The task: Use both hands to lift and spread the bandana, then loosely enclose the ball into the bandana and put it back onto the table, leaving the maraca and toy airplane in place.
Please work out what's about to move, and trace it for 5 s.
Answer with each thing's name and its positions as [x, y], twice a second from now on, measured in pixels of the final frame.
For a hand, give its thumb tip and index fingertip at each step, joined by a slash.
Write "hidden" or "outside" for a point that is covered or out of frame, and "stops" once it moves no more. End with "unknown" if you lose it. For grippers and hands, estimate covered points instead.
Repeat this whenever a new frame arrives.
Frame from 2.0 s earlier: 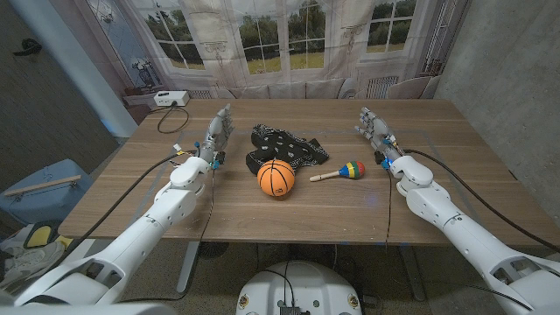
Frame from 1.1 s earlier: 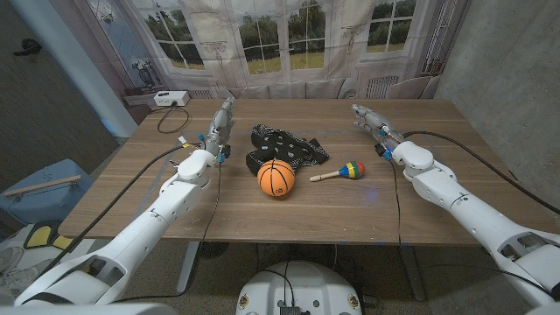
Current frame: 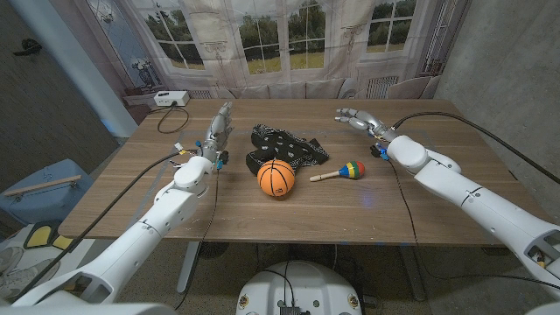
right robot hand: [335, 119]/[336, 110] [326, 123]/[328, 114] [319, 129]/[321, 119] [313, 134]/[315, 123] [307, 140]/[309, 128] [301, 144]/[304, 131] [297, 148]/[301, 135] [303, 147]/[304, 134] [312, 145]/[308, 133] [319, 144]/[314, 132] [326, 141]/[323, 129]

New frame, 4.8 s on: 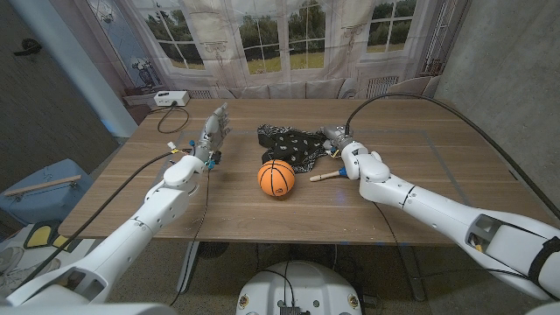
black paisley bandana: [292, 147] [294, 146] [300, 139] [310, 127] [320, 114] [327, 103] [329, 94] [332, 86] [340, 78] [343, 74] [333, 68]
left robot hand: [230, 129]/[227, 103] [231, 128]/[228, 102] [232, 127]/[232, 103] [230, 125]/[237, 105] [229, 124]/[239, 106] [233, 121]/[241, 105] [241, 115]/[242, 99] [250, 108]/[244, 94] [258, 107]/[250, 95] [269, 112]/[263, 101] [280, 117]/[276, 106]
right robot hand: [325, 144]/[320, 131] [328, 137]/[326, 126] [333, 119]/[331, 109] [338, 93]/[335, 85] [342, 68]/[339, 59] [346, 46]/[344, 38] [352, 27]/[350, 22] [358, 8]/[356, 6] [365, 0]/[362, 0] [363, 0]/[361, 0] outside

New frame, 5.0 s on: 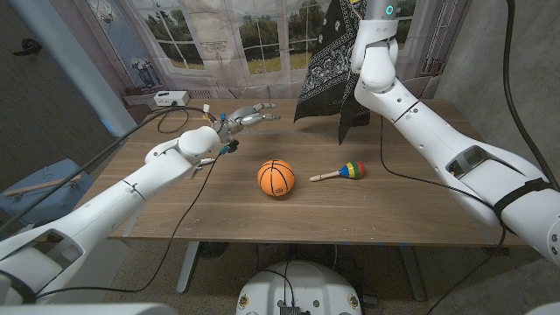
black paisley bandana: [333, 68] [331, 65] [336, 63] [336, 64] [328, 64] [321, 64] [321, 63] [324, 63] [327, 63] [334, 68] [343, 77]
left robot hand: [280, 117]/[276, 106] [282, 121]/[277, 107] [276, 120]/[265, 100] [277, 114]/[264, 91] [286, 114]/[273, 90] [283, 112]/[276, 96] [269, 92]/[265, 81] [255, 61]/[251, 51] [240, 30]/[237, 21] [240, 14]/[237, 7] [249, 8]/[246, 4]

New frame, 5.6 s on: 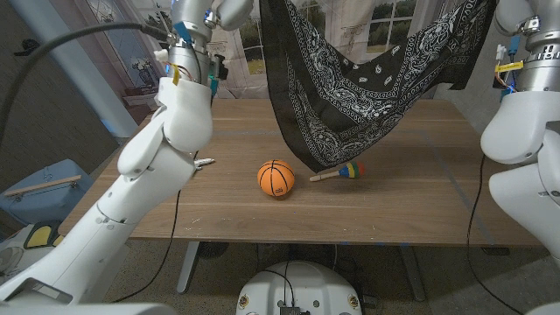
black paisley bandana: [354, 88] [353, 100] [335, 111] [309, 125] [295, 145] [280, 151] [271, 156] [266, 165] [265, 182] stops
left robot hand: [260, 0]/[258, 0] [262, 0]/[259, 0] [251, 0]/[249, 0] [237, 8]/[233, 0] [229, 43]/[223, 34] [219, 61]/[211, 55] [209, 71]/[189, 48] [193, 74]/[160, 34] [175, 68]/[136, 21] [204, 74]/[169, 28] [227, 78]/[204, 49]
right robot hand: [495, 0]/[486, 0] [479, 22]/[465, 20] [449, 41]/[431, 40] [406, 52]/[390, 55] [371, 63]/[357, 68] [339, 73]/[327, 77] [315, 82]/[305, 86] [295, 94]/[284, 93] [279, 107]/[269, 97] [279, 109]/[270, 105] [283, 109]/[276, 103]

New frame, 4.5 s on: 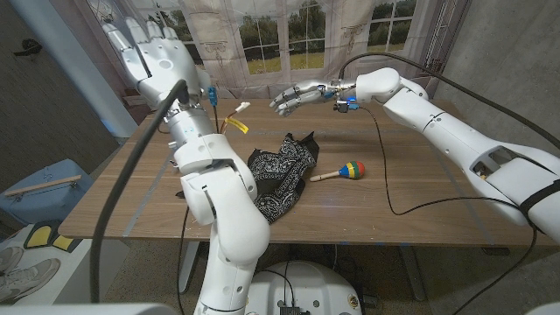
left robot hand: [206, 74]/[171, 29] [228, 79]/[207, 51] [236, 76]/[216, 51] [236, 64]/[215, 31] [249, 54]/[222, 20] [258, 55]/[234, 31] [258, 55]/[236, 33] [250, 54]/[229, 34] stops
right robot hand: [279, 109]/[270, 105] [283, 108]/[277, 103] [292, 114]/[284, 107] [297, 127]/[292, 116] [297, 136]/[294, 121] [290, 146]/[288, 126] [285, 158]/[281, 139] [279, 169]/[273, 146] [278, 182]/[261, 153] [277, 188]/[254, 159] [279, 184]/[251, 163]

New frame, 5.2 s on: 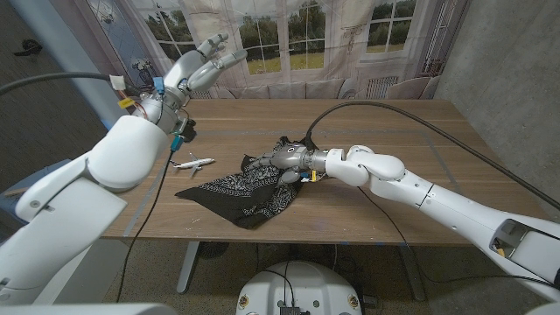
black paisley bandana: [257, 185] [258, 182] [260, 179] [257, 179] [254, 165] [264, 163] [268, 160] [274, 145] [283, 127] stops
right robot hand: [279, 183]/[250, 164] [281, 177]/[257, 159] [279, 172]/[268, 150] [274, 169]/[273, 152] [268, 149]/[268, 152] [282, 146]/[278, 156] [283, 148]/[282, 144] [277, 136]/[284, 118] [278, 121]/[284, 97] [280, 123]/[277, 95] [284, 129]/[269, 101]

